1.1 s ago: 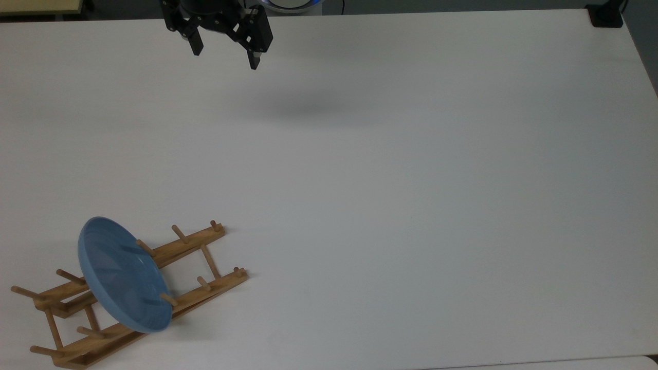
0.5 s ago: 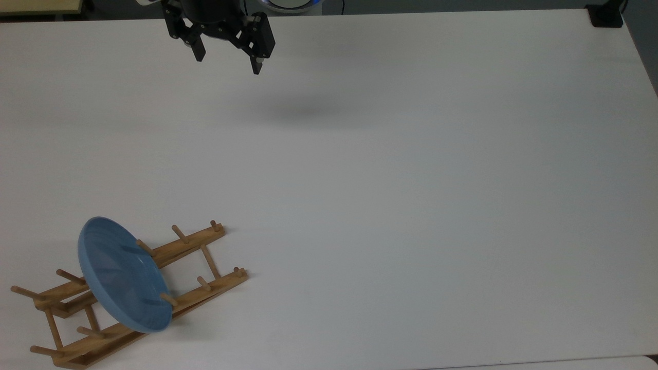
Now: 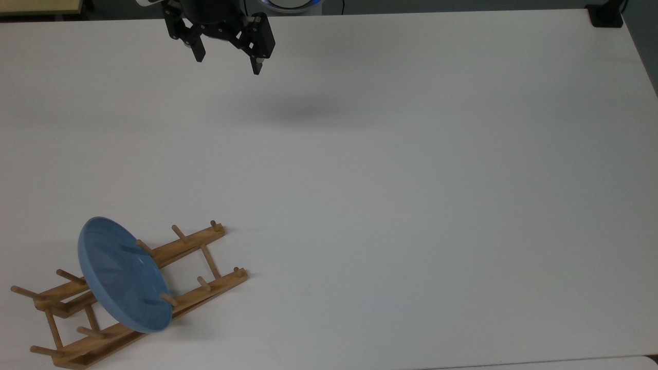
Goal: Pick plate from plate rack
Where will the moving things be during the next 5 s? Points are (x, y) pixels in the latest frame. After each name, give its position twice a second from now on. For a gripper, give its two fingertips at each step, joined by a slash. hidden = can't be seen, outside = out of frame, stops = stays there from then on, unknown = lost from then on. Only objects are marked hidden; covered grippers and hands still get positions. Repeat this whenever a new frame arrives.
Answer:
blue plate: (125, 274) (125, 274) (125, 274) (125, 274) (125, 274) (125, 274) (125, 276) (125, 290) (103, 286) (76, 269) (151, 211)
gripper: (204, 58)/(256, 70) (196, 57)/(249, 67) (165, 109)/(223, 119) (100, 197)/(160, 210) (69, 211)/(123, 224) (60, 214)/(108, 226) (68, 242)/(104, 250) (80, 253)/(86, 254) (59, 247)/(65, 249) (20, 219)/(26, 221) (85, 176)/(89, 177)

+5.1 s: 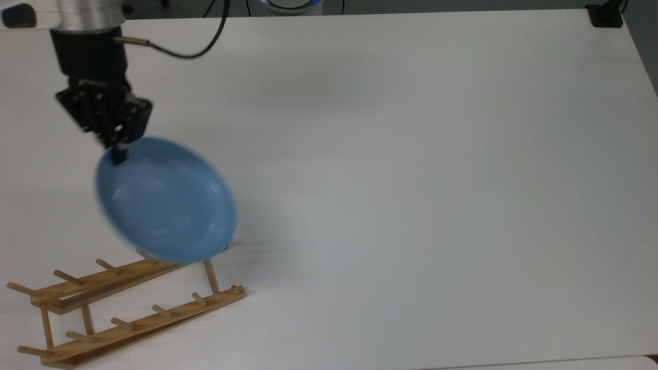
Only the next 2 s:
blue plate: (166, 200) (204, 127) (194, 133) (188, 141) (188, 142)
gripper: (114, 163)/(118, 163) (159, 106)/(163, 106) (138, 132)/(143, 132) (98, 131)/(130, 129) (121, 85)/(173, 88)

